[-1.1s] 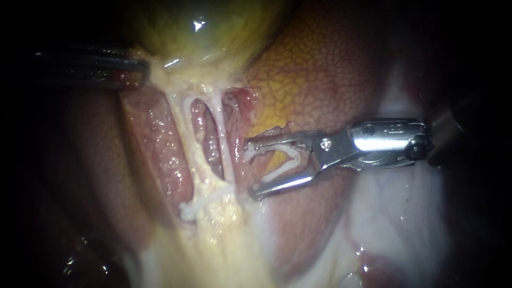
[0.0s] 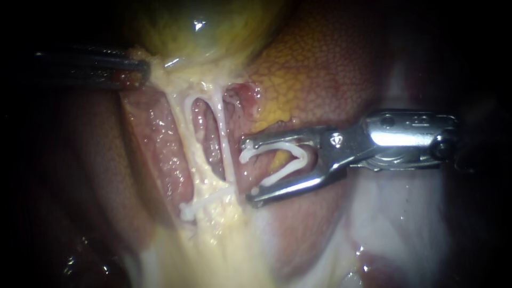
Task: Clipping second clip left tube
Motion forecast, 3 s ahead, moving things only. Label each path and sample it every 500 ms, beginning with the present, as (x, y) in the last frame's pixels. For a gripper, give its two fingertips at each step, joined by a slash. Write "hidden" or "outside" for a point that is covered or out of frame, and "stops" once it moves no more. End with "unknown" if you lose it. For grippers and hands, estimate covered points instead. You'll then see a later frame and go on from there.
white surgical clip: (277, 162) (262, 166) (247, 169) (236, 169) (213, 190) (200, 198) (192, 193)
left gripper: (149, 66)/(144, 81) (151, 68)/(146, 82) (152, 70)/(147, 84) (153, 71)/(148, 85) stops
right gripper: (241, 144)/(248, 202) (228, 149)/(233, 205) (215, 152)/(220, 205) (206, 152)/(213, 203) (179, 175)/(192, 229) (161, 189)/(176, 234) (152, 191)/(159, 218)

